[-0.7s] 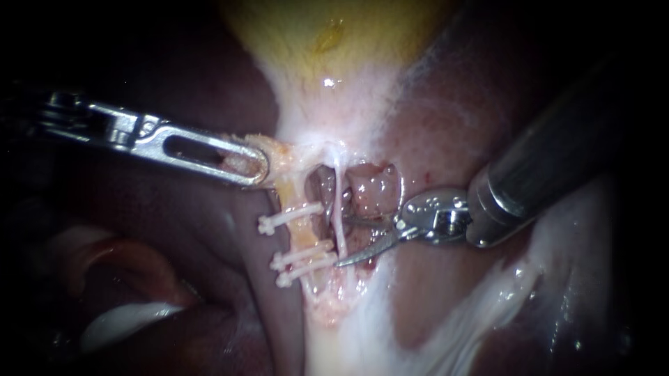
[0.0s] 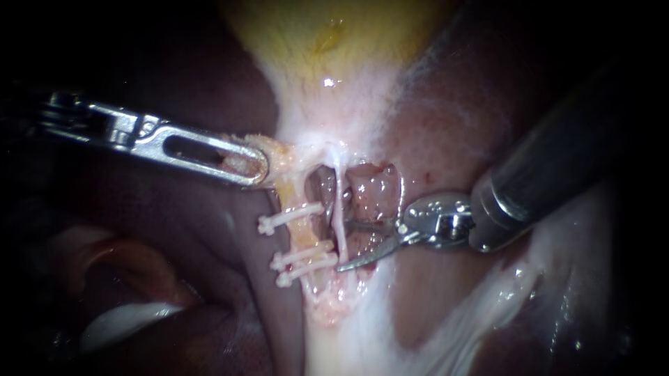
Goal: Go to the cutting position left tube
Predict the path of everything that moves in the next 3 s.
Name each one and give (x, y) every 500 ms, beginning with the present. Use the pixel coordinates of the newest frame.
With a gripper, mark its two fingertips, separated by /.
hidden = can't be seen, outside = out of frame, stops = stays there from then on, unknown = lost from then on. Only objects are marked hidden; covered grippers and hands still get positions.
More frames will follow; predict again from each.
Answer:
right gripper: (338, 222)/(339, 269) (346, 222)/(351, 273) (360, 217)/(366, 268) (332, 218)/(338, 269) (313, 223)/(307, 271) (299, 225)/(281, 267) (293, 228)/(270, 263)

